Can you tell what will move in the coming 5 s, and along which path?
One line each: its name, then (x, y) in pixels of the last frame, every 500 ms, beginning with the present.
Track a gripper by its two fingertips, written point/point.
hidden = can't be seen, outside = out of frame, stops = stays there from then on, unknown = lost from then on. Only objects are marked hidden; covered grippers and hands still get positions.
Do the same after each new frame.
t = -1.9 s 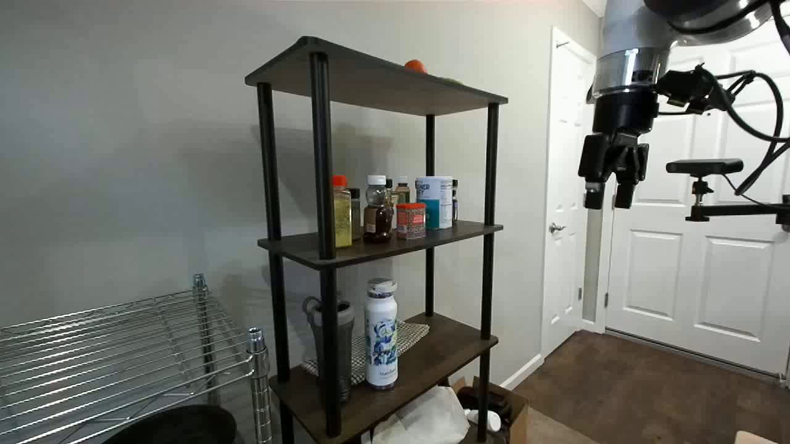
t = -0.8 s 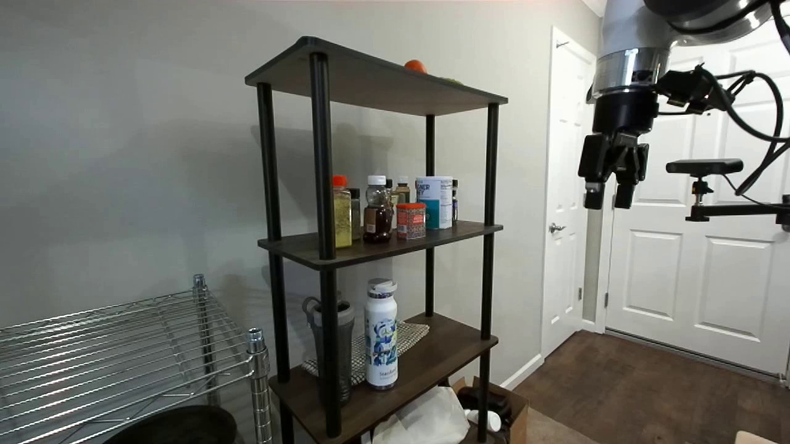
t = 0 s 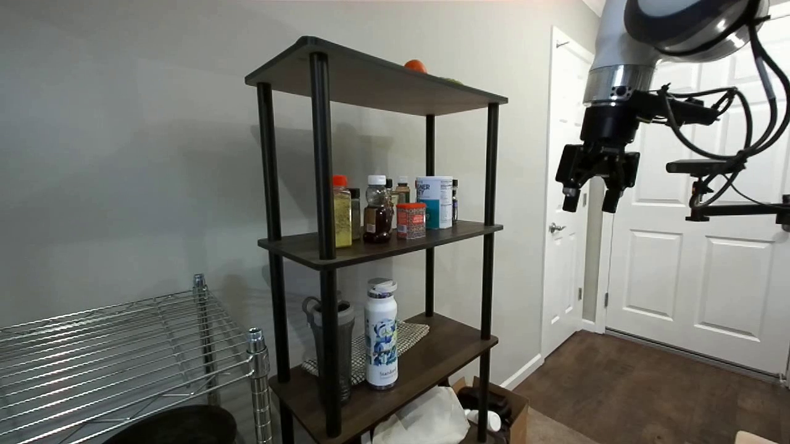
gripper: (608, 212)/(571, 212) (592, 221)/(547, 216) (591, 230)/(541, 221) (589, 224)/(544, 211) (598, 223)/(561, 209) (617, 229)/(589, 213) (629, 236)/(603, 221) (629, 236)/(604, 222) (620, 243)/(612, 227) (587, 243)/(599, 231) (543, 230)/(567, 225)

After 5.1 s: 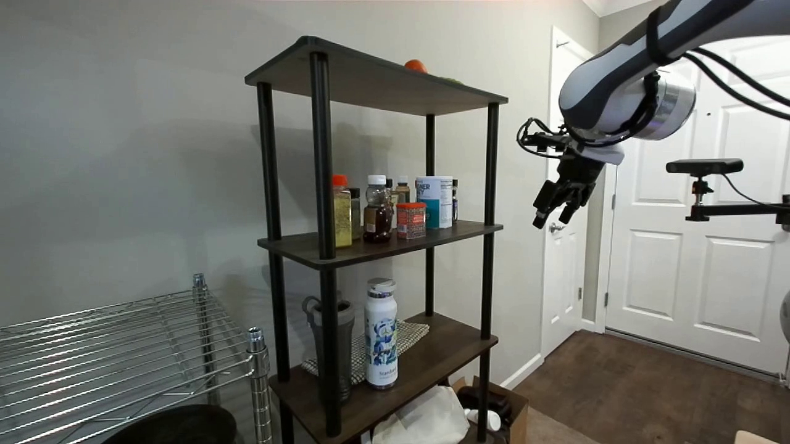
gripper: (538, 228)/(563, 223) (533, 225)/(558, 220) (526, 222)/(550, 218) (496, 208)/(515, 204) (484, 195)/(501, 193) (473, 177)/(492, 176) (457, 174)/(474, 173) (455, 170)/(472, 170) (457, 167)/(474, 166) (459, 147)/(478, 148) (444, 171)/(465, 174)

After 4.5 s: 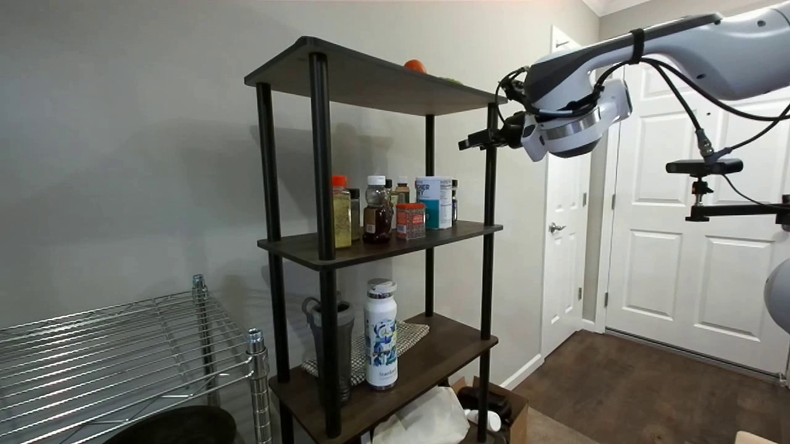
gripper: (460, 146)/(479, 147) (445, 170)/(466, 173) (429, 166)/(451, 170) (421, 167)/(444, 170) (416, 159)/(440, 162) (409, 172)/(434, 177) (408, 175)/(433, 179) (404, 170)/(429, 175) (397, 173)/(422, 178) (398, 174)/(422, 179) (388, 177)/(412, 181)

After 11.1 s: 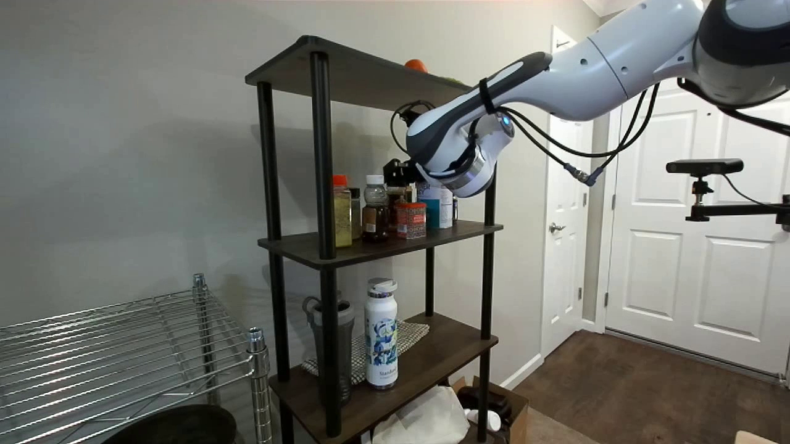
brown spice bottle with black cap: (397, 203) (402, 197) (406, 191) (408, 188) (413, 185) (417, 184) (417, 199) (419, 206) (434, 206) (452, 205) (470, 207)
gripper: (383, 180)/(399, 183) (384, 167)/(401, 170) (390, 165)/(407, 167) (393, 164)/(410, 167) (399, 160)/(416, 162) (403, 157)/(420, 160) (402, 173)/(421, 177) (404, 181)/(423, 184) (411, 179)/(430, 183) (438, 173)/(458, 177) (457, 181)/(478, 184)

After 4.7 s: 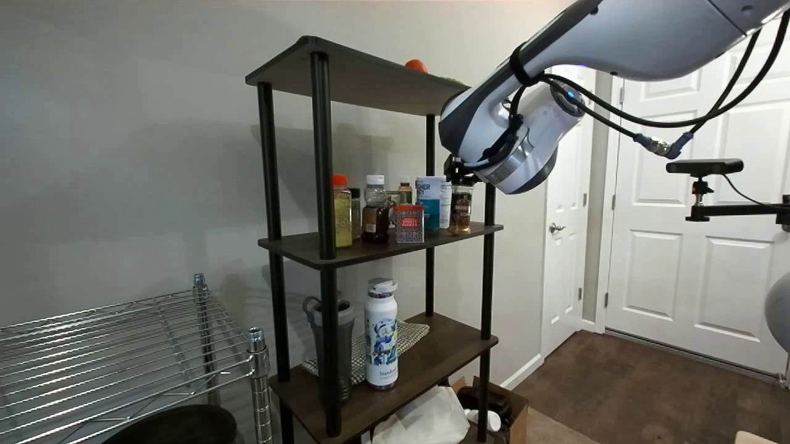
brown spice bottle with black cap: (460, 205) (478, 211) (495, 220) (503, 228) (505, 235) (501, 242) (491, 252) (491, 267) (492, 288) (487, 305) (480, 308)
gripper: (448, 178)/(469, 182) (464, 182)/(485, 185) (483, 193)/(505, 194) (492, 202)/(515, 203) (491, 205)/(514, 206) (489, 212)/(512, 215) (480, 222)/(503, 227) (480, 239)/(503, 244) (480, 257)/(504, 262) (475, 283)/(498, 286) (470, 271)/(492, 277)

